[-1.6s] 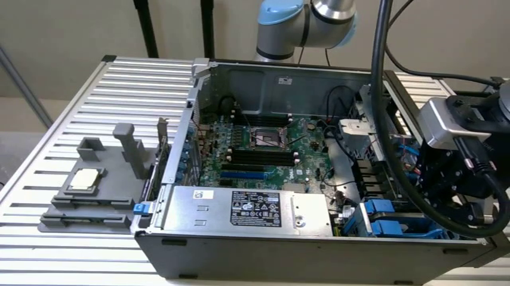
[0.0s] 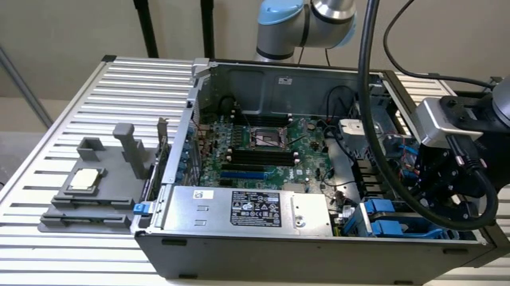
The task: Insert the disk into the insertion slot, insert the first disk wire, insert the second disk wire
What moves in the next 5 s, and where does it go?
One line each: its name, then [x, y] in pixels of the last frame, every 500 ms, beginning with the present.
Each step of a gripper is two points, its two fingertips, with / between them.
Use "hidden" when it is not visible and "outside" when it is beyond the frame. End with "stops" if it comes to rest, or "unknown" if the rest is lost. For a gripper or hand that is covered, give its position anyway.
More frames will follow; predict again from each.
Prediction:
gripper: [412, 199]/[413, 203] [412, 198]/[414, 204] [414, 194]/[417, 203] [406, 193]/[409, 202] [405, 193]/[409, 202] [405, 193]/[409, 202] [405, 193]/[409, 202] [407, 189]/[410, 199] [411, 180]/[415, 190] [415, 172]/[419, 182] [412, 166]/[416, 176]

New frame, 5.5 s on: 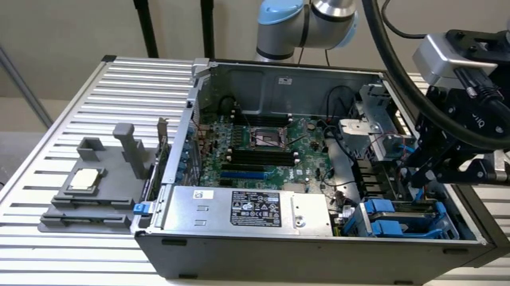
gripper: [413, 166]/[417, 177] [413, 167]/[419, 182] [412, 169]/[418, 184] [410, 169]/[416, 184] [409, 168]/[415, 183] [411, 171]/[414, 180] [411, 174]/[413, 178] [410, 179]/[412, 183] [410, 186]/[412, 190] [409, 190]/[410, 195] [407, 191]/[409, 196]

